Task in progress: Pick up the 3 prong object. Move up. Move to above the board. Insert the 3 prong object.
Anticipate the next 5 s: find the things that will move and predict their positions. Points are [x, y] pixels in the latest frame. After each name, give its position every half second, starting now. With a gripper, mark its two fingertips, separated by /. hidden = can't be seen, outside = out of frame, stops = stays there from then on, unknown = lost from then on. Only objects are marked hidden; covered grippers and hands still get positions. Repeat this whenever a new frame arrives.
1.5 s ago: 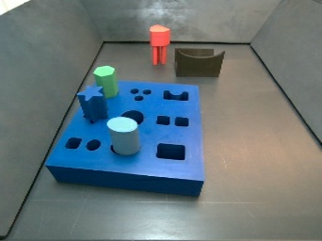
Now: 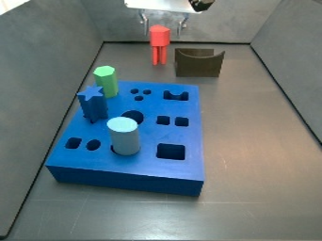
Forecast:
red three-prong peg: [159, 43] [160, 43] [161, 43] [162, 42] [162, 41] [161, 29] [154, 12] [145, 2] hidden hidden hidden
gripper: [177, 37]/[149, 35] [176, 43]/[149, 40] [169, 42]/[156, 41] [171, 42]/[158, 41] [169, 43]/[157, 42] [170, 26]/[157, 25] [163, 9]/[149, 7] outside outside outside outside

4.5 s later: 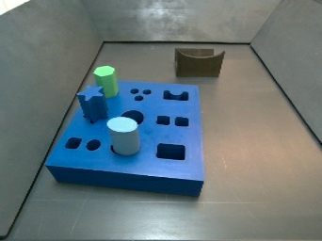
red three-prong peg: hidden hidden hidden [147, 1] [145, 14] [141, 31] [138, 47] [139, 57] [143, 67] stops
gripper: outside outside outside outside outside [149, 19]/[128, 21] [148, 43]/[129, 47] [149, 52]/[131, 56] [153, 63]/[136, 67] stops

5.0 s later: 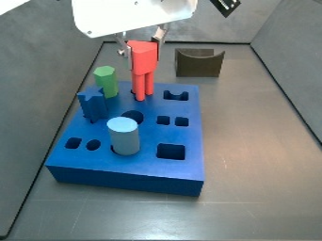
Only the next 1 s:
red three-prong peg: [143, 67] [137, 69] [135, 82]
blue shape-sorting board: [134, 136] [131, 137] [127, 141]
gripper: [152, 62]/[136, 67] [146, 64]/[130, 69] [144, 79]/[129, 84]

